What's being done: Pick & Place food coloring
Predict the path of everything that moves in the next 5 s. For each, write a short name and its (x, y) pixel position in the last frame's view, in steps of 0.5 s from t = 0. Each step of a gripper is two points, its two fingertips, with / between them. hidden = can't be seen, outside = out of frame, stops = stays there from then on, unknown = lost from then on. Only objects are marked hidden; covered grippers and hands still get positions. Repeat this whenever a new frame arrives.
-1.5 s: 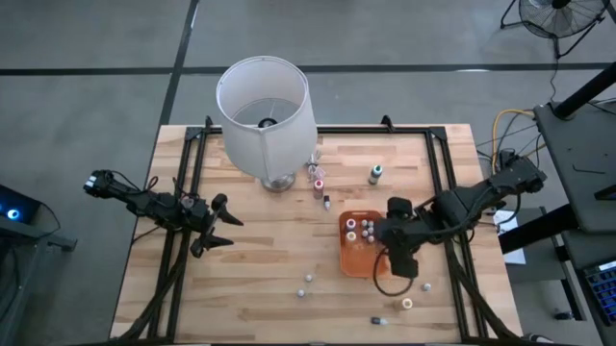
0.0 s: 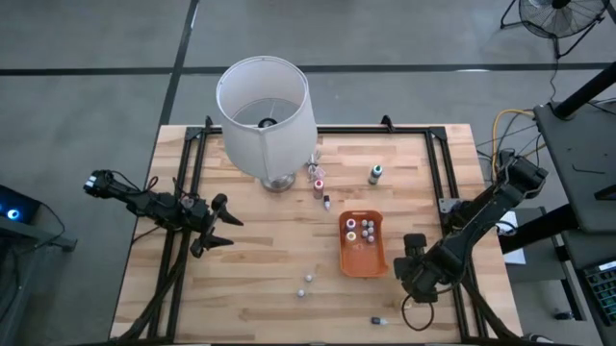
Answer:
robot's right gripper: (409, 279)/(406, 263) (400, 274)/(398, 259) (402, 272)/(401, 257) (403, 272)/(403, 257) (402, 273)/(401, 260) (405, 274)/(400, 260) (406, 275)/(401, 262) (405, 272)/(404, 268) (413, 267)/(412, 264) (410, 255)/(409, 251) (380, 247)/(380, 243)

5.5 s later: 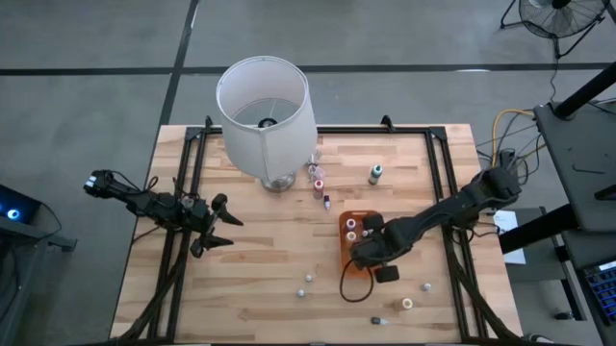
robot's right gripper: (372, 253)/(371, 250) (371, 247)/(370, 244) (373, 253)/(371, 247) (373, 254)/(371, 243) (375, 237)/(369, 225) (360, 203)/(350, 196) (348, 202)/(338, 196) (349, 199)/(339, 195) (342, 197)/(332, 193) (343, 202)/(333, 200) (339, 201)/(329, 201)

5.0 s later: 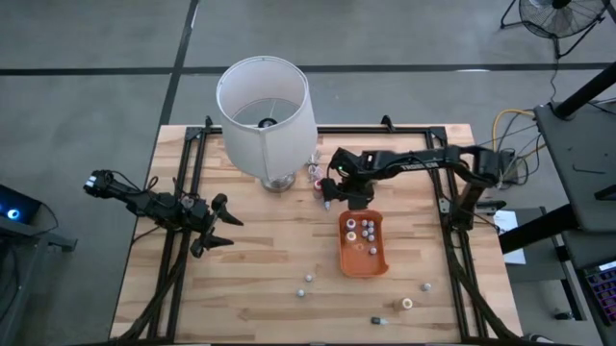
large red food coloring bottle: (319, 189) (319, 189) hidden hidden hidden hidden hidden hidden (362, 196) stops
robot's right gripper: (338, 201)/(329, 201) (335, 202)/(325, 202) (334, 205)/(325, 206) (328, 205)/(319, 205) (325, 206)/(315, 206) (325, 208)/(315, 205) (325, 209)/(316, 203) (324, 206)/(316, 200) (325, 206)/(319, 199) (322, 203)/(319, 200) (321, 202)/(319, 200)

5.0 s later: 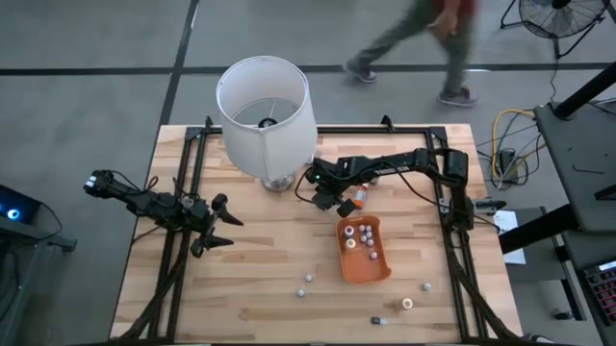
small purple food coloring bottle: hidden hidden hidden hidden hidden hidden hidden (372, 225) (371, 232) (371, 240) (371, 243)
robot's right gripper: (321, 203)/(319, 200) (322, 204)/(319, 200) (323, 204)/(320, 201) (324, 201)/(322, 198) (329, 192)/(327, 189) (352, 190)/(351, 187) (381, 208)/(381, 205) (376, 223)/(376, 220) (370, 235)/(369, 231) (371, 243)/(371, 240) (369, 246)/(369, 242)

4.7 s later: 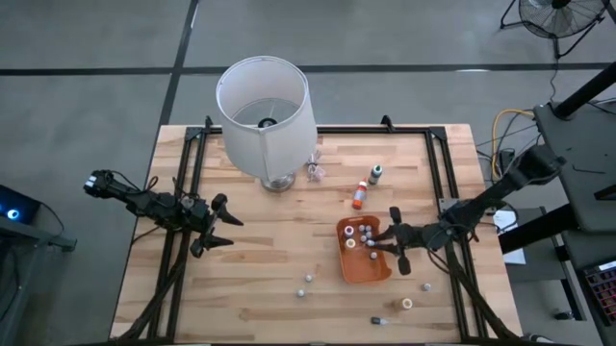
small purple food coloring bottle: (371, 243) (371, 243) (371, 243) (371, 244) (372, 246) (371, 249) (368, 252) (366, 255) (366, 255) (366, 255) hidden
robot's right gripper: (369, 245)/(369, 242) (370, 245)/(369, 242) (369, 245)/(369, 242) (369, 244)/(369, 240) (370, 248)/(370, 244) (370, 250)/(369, 247) (370, 252)/(369, 245) (371, 251)/(370, 246) (369, 254)/(367, 244) (349, 258)/(348, 244) (331, 238)/(332, 224)

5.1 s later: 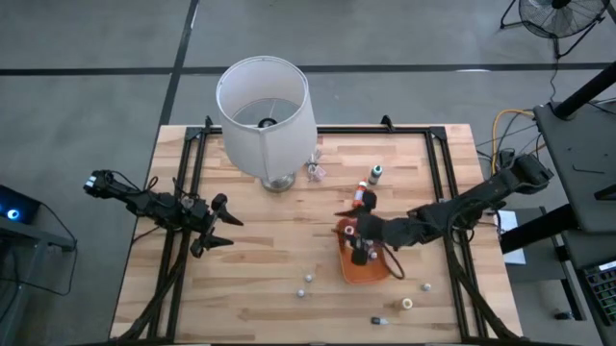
robot's right gripper: (331, 229)/(334, 215) (341, 207)/(348, 196) (377, 199)/(387, 192) (397, 234)/(406, 227) (422, 267)/(430, 257) (436, 291)/(440, 278) (432, 290)/(432, 278) (431, 294)/(430, 281) (426, 295)/(426, 283) (426, 291)/(426, 287) (430, 288)/(430, 284)

